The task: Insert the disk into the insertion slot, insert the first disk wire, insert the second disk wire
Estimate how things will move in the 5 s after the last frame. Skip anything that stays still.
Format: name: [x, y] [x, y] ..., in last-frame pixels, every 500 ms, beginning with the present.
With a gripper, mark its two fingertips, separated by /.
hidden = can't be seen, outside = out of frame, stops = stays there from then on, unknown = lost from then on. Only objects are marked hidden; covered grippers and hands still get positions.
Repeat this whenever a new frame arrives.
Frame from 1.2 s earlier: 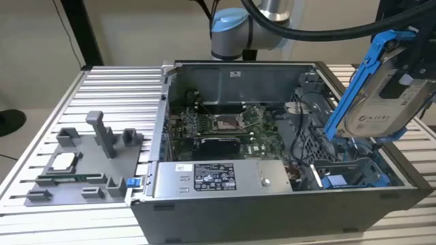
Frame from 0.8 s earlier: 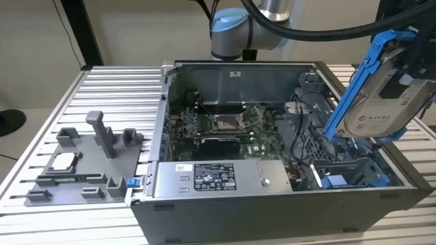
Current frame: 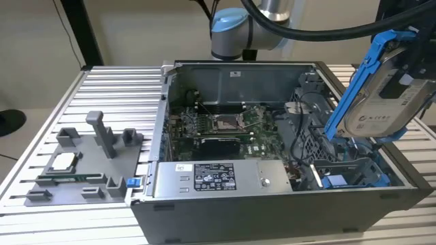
hard disk in blue caddy: [388, 91] [389, 95] [390, 99] [391, 103] [391, 107] [389, 110] [387, 115] [384, 118] [383, 119] [383, 120] [381, 122]
gripper: [380, 90]/[380, 90] [381, 93]/[381, 93] [382, 99]/[382, 99] [381, 104]/[381, 104] [380, 107]/[380, 107] [378, 111]/[378, 111] [376, 114]/[376, 114] [373, 118]/[373, 118] stops

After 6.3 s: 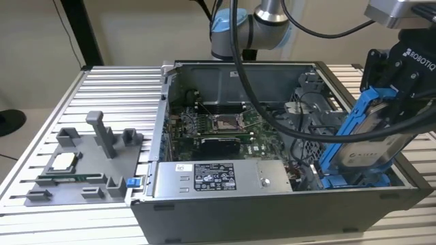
hard disk in blue caddy: [375, 134] [371, 137] [369, 140] [367, 142] [365, 144] [363, 147] [359, 151] [355, 157] [350, 164] [345, 170] [341, 178]
gripper: [368, 132]/[368, 132] [364, 135]/[364, 135] [360, 137]/[360, 137] [359, 139]/[359, 139] [357, 139]/[357, 139] [354, 142]/[354, 142] [352, 146]/[352, 146] [350, 149]/[350, 149] [350, 149]/[350, 149] [341, 124]/[369, 166] [341, 124]/[369, 165]

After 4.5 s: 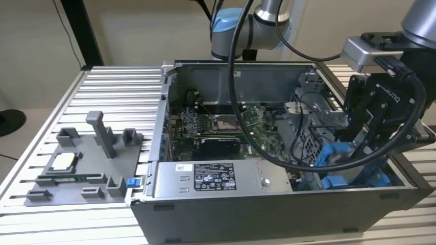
hard disk in blue caddy: [345, 170] [341, 178] [339, 181] stops
gripper: [341, 124]/[369, 166] [341, 124]/[369, 165] [342, 122]/[371, 163] [344, 119]/[374, 160] [344, 118]/[374, 160] [344, 118]/[375, 160] [344, 118]/[375, 160] [344, 118]/[374, 159] [345, 115]/[375, 157] [343, 113]/[372, 154] [339, 112]/[367, 153]

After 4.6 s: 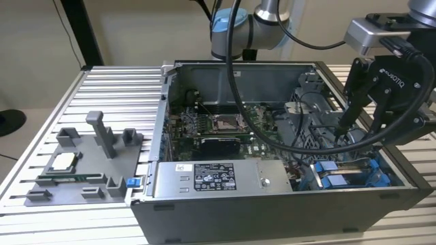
gripper: [342, 113]/[371, 154] [339, 112]/[366, 152] [335, 111]/[362, 150] [332, 110]/[358, 148] [330, 110]/[356, 148] [330, 110]/[356, 148] [330, 109]/[356, 146] stops

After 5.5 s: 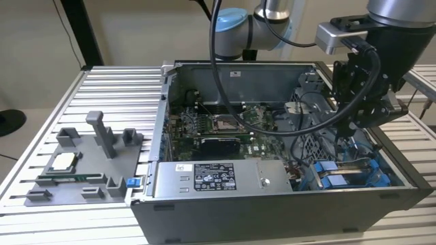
gripper: [331, 108]/[358, 143] [332, 106]/[359, 141] [332, 107]/[359, 142] [340, 129]/[340, 129] [341, 130]/[341, 130] [341, 130]/[341, 130] [330, 108]/[357, 144] [329, 107]/[354, 143] stops

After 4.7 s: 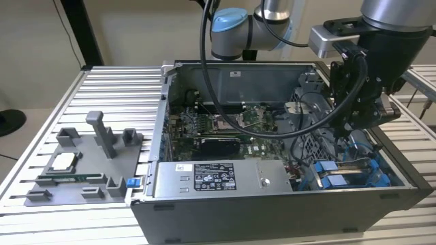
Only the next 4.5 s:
gripper: [328, 107]/[353, 144] [329, 107]/[353, 144] [329, 107]/[354, 143] [338, 129]/[338, 129] [339, 130]/[339, 130] [343, 136]/[343, 136] [351, 145]/[351, 145] [354, 142]/[354, 142] [357, 147]/[357, 147] [359, 153]/[359, 153]

